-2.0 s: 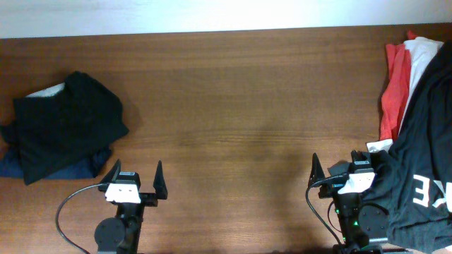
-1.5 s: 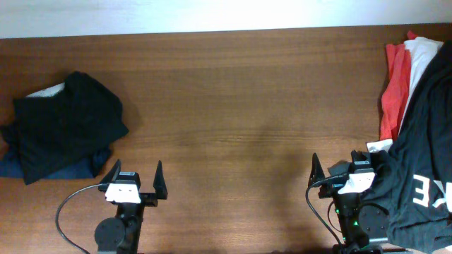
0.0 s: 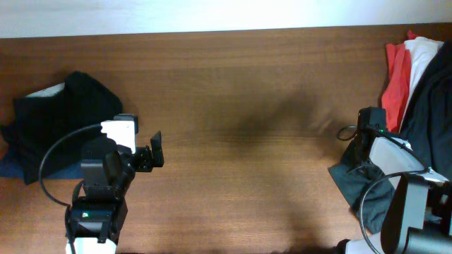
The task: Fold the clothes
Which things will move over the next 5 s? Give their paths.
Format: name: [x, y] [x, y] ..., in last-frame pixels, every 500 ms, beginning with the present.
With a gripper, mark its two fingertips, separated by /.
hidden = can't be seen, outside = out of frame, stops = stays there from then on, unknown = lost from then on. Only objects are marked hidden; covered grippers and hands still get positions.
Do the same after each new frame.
dark green Nike T-shirt: [413, 162] [403, 155] [346, 134] [331, 138] [246, 102] [227, 97] [215, 106] [212, 108] [212, 109] [213, 106] [218, 91]
robot's left gripper: [120, 133]/[159, 134] [120, 134]/[159, 134] [125, 133]/[162, 135] [227, 179]/[249, 169] [109, 88]/[133, 69] [213, 152]/[221, 148] [134, 159]/[163, 143] [192, 167]/[195, 165] [131, 161]/[131, 161] [132, 162]/[132, 162] [113, 104]/[113, 104]
robot's right gripper: [352, 161]/[371, 171] [377, 104]/[378, 104] [250, 101]/[285, 90] [333, 112]/[374, 118] [335, 113]/[377, 118] [336, 115]/[377, 120] [334, 117]/[375, 122] [332, 118]/[373, 123] [313, 132]/[344, 140] [308, 140]/[328, 147] [345, 89]/[345, 89]

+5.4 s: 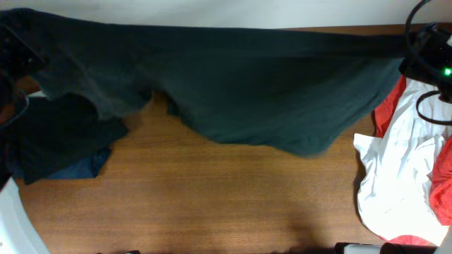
dark green Nike T-shirt: [222, 79] [213, 60] [208, 45] [226, 87] [240, 119] [239, 110] [239, 101] [244, 103] [243, 116] [237, 134] [237, 134]
robot's left gripper: [20, 18]/[20, 18] outside [119, 62]/[119, 62] [149, 154]/[149, 154] [131, 149]/[131, 149] [142, 111]/[143, 110] [134, 141]/[156, 130] [132, 163]/[151, 155] [149, 150]/[150, 150] [121, 186]/[125, 184] [146, 86]/[177, 84]
robot's right gripper: [417, 37]/[418, 37] outside [382, 72]/[382, 72] [357, 158]/[358, 158] [370, 147]/[370, 147] [358, 104]/[358, 104] [344, 125]/[362, 132] [358, 152]/[359, 152] [360, 152]/[361, 152] [353, 170]/[363, 173] [343, 128]/[369, 137]

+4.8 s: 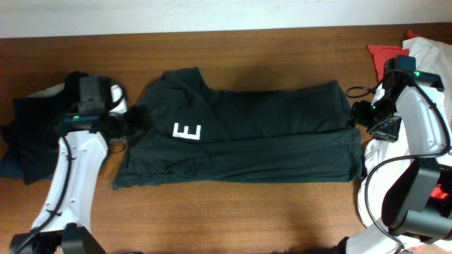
dark green Nike T-shirt: [237, 134] [237, 134] [237, 134] [238, 136] [239, 141] [239, 147] [240, 152] [241, 156] [243, 159] [240, 159] [239, 159]
robot's left gripper: [122, 127]/[152, 119] [169, 77]/[190, 73] [184, 80]/[185, 79] [182, 82]/[182, 82] [177, 95]/[177, 95] [164, 108]/[164, 108] [154, 161]/[154, 161] [148, 153]/[166, 150] [182, 165]/[195, 166] [116, 135]/[140, 126] [117, 135]/[141, 125]
robot's right gripper: [348, 128]/[374, 137] [343, 129]/[368, 137] [343, 128]/[368, 137] [339, 93]/[360, 99] [325, 79]/[336, 83] [353, 115]/[353, 116] [361, 144]/[363, 144] [362, 145]/[368, 146] [362, 144]/[368, 145] [338, 140]/[366, 144] [339, 145]/[364, 148]

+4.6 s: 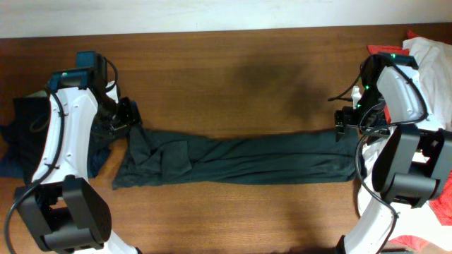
dark green Nike T-shirt: [239, 159] [239, 159] [239, 159] [239, 159] [222, 158] [208, 157] [208, 157] [210, 157] [193, 149] [212, 150] [227, 153]
robot's left gripper: [116, 135]/[141, 126] [117, 134]/[141, 125] [117, 138]/[141, 128] [116, 138]/[142, 128] [114, 138]/[141, 128] [113, 138]/[140, 128] [113, 139]/[141, 128] [122, 166]/[152, 158] [134, 139]/[134, 139] [208, 133]/[208, 133] [223, 137]/[223, 137]
robot's right gripper: [337, 140]/[366, 144] [344, 147]/[370, 151] [334, 148]/[357, 151] [339, 156]/[362, 159] [345, 137]/[346, 137] [244, 149]/[244, 149] [245, 154]/[260, 149] [292, 143]/[310, 142] [309, 139]/[330, 139] [315, 138]/[337, 139] [315, 138]/[337, 139]

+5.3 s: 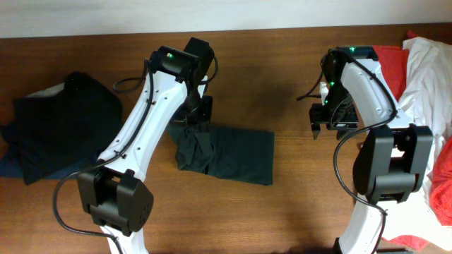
dark green Nike T-shirt: [224, 152] [230, 152] [236, 152] [238, 154] [241, 156] [238, 162] [244, 153] [254, 139] [256, 139] [260, 140] [262, 141]
robot's left gripper: [196, 126]/[196, 126] [248, 139]/[266, 144] [134, 94]/[155, 86] [134, 95]/[155, 87] [207, 127]/[226, 131] [189, 137]/[202, 137] [191, 153]/[206, 152] [223, 138]/[233, 138] [229, 143]/[229, 143] [213, 125]/[228, 127] [256, 131]/[261, 131]
robot's right gripper: [315, 138]/[337, 139] [315, 140]/[338, 140] [222, 137]/[241, 129] [283, 170]/[315, 163] [273, 173]/[291, 174] [284, 148]/[298, 149] [262, 155]/[275, 153] [261, 167]/[273, 166] [275, 168]/[275, 168] [293, 163]/[307, 162] [304, 154]/[324, 153]

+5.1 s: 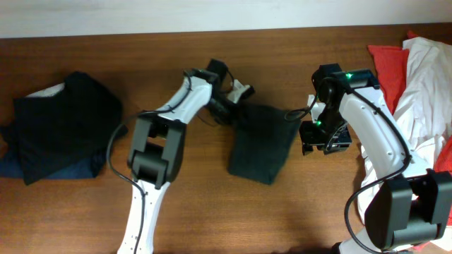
dark green Nike T-shirt: [262, 141] [191, 132] [120, 123] [49, 114] stops
robot's left gripper: [256, 128]/[256, 128] [89, 77]/[90, 77] [15, 102]/[50, 87] [134, 116]/[168, 114] [118, 156]/[158, 157] [117, 158]/[157, 159] [117, 158]/[158, 160] [117, 158]/[158, 160] [122, 158]/[161, 160] stops
robot's right gripper: [305, 154]/[324, 153] [306, 154]/[325, 153] [303, 156]/[330, 154] [301, 152]/[335, 157] [327, 158]/[368, 157] [325, 152]/[365, 148] [313, 156]/[349, 151] stops

